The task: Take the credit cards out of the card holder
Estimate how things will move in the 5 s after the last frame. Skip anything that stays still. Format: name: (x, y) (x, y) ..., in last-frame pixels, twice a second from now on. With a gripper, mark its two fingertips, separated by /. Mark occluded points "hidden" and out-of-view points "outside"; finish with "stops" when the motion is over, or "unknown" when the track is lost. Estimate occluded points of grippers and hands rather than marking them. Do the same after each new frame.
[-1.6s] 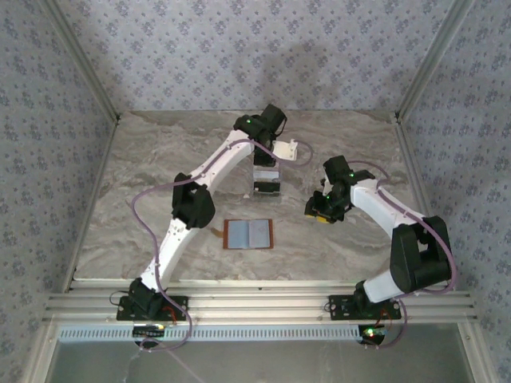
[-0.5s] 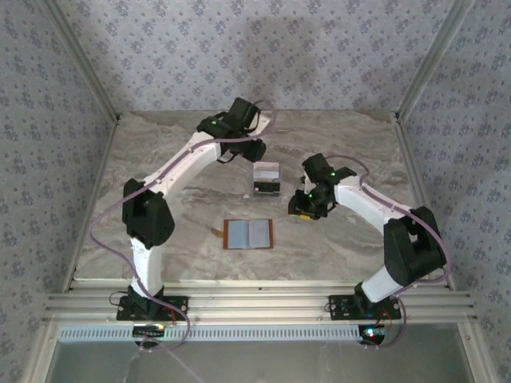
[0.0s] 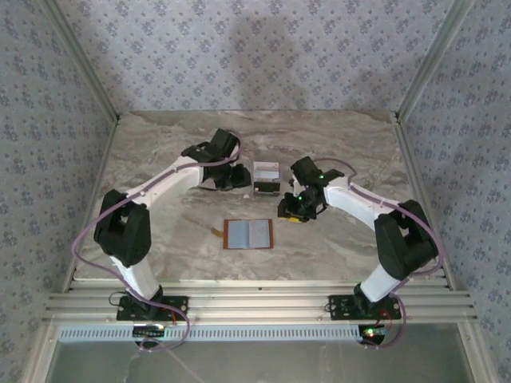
brown leather card holder: (248, 234) (248, 234) (248, 234) (248, 234) (248, 234) (245, 234) (239, 234) (237, 235) (239, 234) stops
pale pink credit card: (259, 234) (259, 234) (259, 234) (259, 234) (259, 234) (256, 234) (250, 234) (248, 235) (250, 235) stops
robot's left gripper: (241, 185)/(248, 184) (253, 209)/(258, 208) (258, 217)/(259, 216) (264, 232)/(264, 232) (259, 235)/(259, 235) (247, 235)/(248, 235) (243, 236)/(243, 236) (237, 235)/(237, 235) (203, 239)/(204, 238) (211, 241)/(212, 241) (212, 241)/(212, 241)
robot's right gripper: (281, 217)/(289, 219) (271, 226)/(274, 227) (270, 227)/(271, 228) (270, 228)/(271, 228) (270, 228)/(271, 228) (270, 228)/(272, 228) (264, 226)/(267, 227) (253, 231)/(257, 232) (254, 231)/(259, 232) (253, 230)/(261, 232) (256, 229)/(266, 230)

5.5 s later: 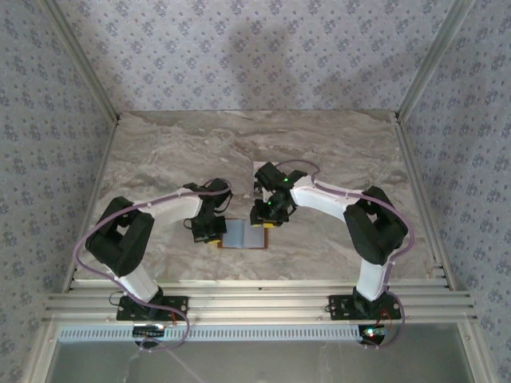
robot's left gripper: (216, 242)/(216, 241) (224, 242)/(225, 242) (224, 242)/(225, 242) (224, 242)/(225, 242) (224, 242)/(225, 242) (225, 242)/(225, 242) (225, 242)/(225, 242) (226, 226)/(226, 226) (207, 224)/(207, 224) (204, 227)/(205, 227) (223, 228)/(224, 228)
robot's right gripper: (255, 225)/(265, 226) (254, 230)/(263, 230) (246, 230)/(255, 231) (258, 226)/(268, 227) (257, 229)/(267, 230) (245, 228)/(254, 230) (240, 227)/(249, 229) (238, 227)/(246, 229) (227, 224)/(235, 225) (215, 219)/(222, 221) (265, 219)/(273, 221)

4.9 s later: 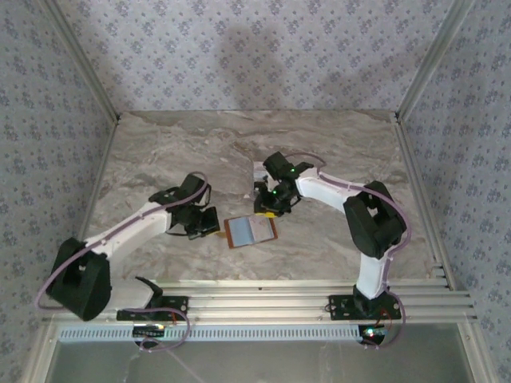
pale pink credit card: (261, 228) (260, 228) (256, 230) (252, 231) (252, 231) (252, 231) (252, 231) (252, 231) stops
robot's left gripper: (216, 230)/(217, 230) (242, 222)/(242, 222) (244, 226)/(244, 226) (243, 227)/(244, 227) (240, 229)/(244, 228) (243, 231)/(248, 230) (244, 232)/(248, 231) (246, 230)/(246, 230) stops
robot's right gripper: (257, 214)/(265, 215) (269, 228)/(276, 229) (263, 231)/(270, 232) (258, 228)/(265, 229) stops

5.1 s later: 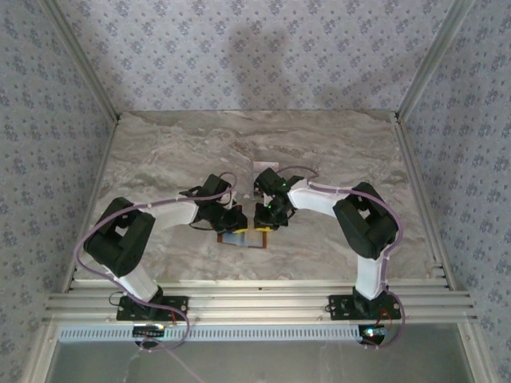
pale pink credit card: (249, 228) (248, 228) (248, 228) (248, 229) (248, 229) (248, 229) (242, 228) (236, 221) (242, 189) (260, 161) (266, 162)
robot's left gripper: (247, 228)/(248, 228) (244, 229)/(245, 229) (243, 229)/(244, 229) (244, 229)/(245, 229) (244, 231)/(245, 230) (244, 230)/(245, 230) (238, 228)/(238, 228) (232, 225)/(232, 225) (239, 184)/(240, 184) (262, 163)/(262, 163) (263, 161)/(263, 161)
robot's right gripper: (258, 229)/(263, 229) (259, 229)/(262, 230) (258, 228)/(264, 229) (256, 231)/(270, 232) (258, 232)/(268, 231) (260, 231)/(268, 231) (259, 231)/(268, 230) (261, 224)/(274, 224) (287, 210)/(300, 213) (304, 210)/(317, 213) (309, 215)/(322, 219)

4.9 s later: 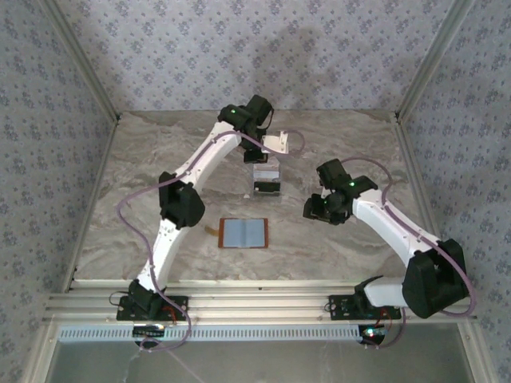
brown leather card holder: (244, 233) (244, 233) (244, 233) (244, 233) (244, 233) (244, 233) (244, 233) (244, 233) (239, 233) (231, 233) (230, 233)
robot's left gripper: (264, 159)/(264, 160) (264, 164)/(264, 165) (269, 152)/(269, 160) (266, 148)/(268, 155) (254, 168)/(260, 171) (259, 206)/(265, 205) (262, 233)/(268, 231) (261, 237)/(266, 235) (251, 237)/(257, 236) (239, 236)/(245, 236) (232, 235)/(238, 235)
robot's right gripper: (308, 215)/(321, 219) (311, 217)/(324, 221) (311, 218)/(324, 222) (299, 217)/(312, 220) (287, 215)/(300, 217) (285, 215)/(297, 218) stops

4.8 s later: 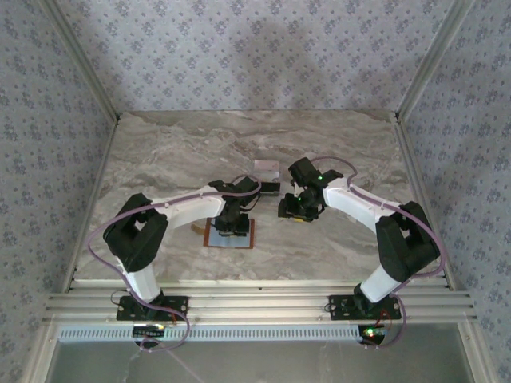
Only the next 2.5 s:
brown leather card holder: (229, 233) (231, 233) (242, 233) (252, 234) stops
robot's left gripper: (233, 235)/(240, 235) (239, 238)/(243, 238) (260, 237)/(263, 238) (215, 195)/(232, 195) (140, 195)/(168, 192) (137, 188)/(164, 183)
robot's right gripper: (282, 216)/(295, 219) (281, 216)/(294, 218) (289, 212)/(302, 215) (319, 200)/(346, 205) (344, 193)/(369, 197) (342, 182)/(368, 183)

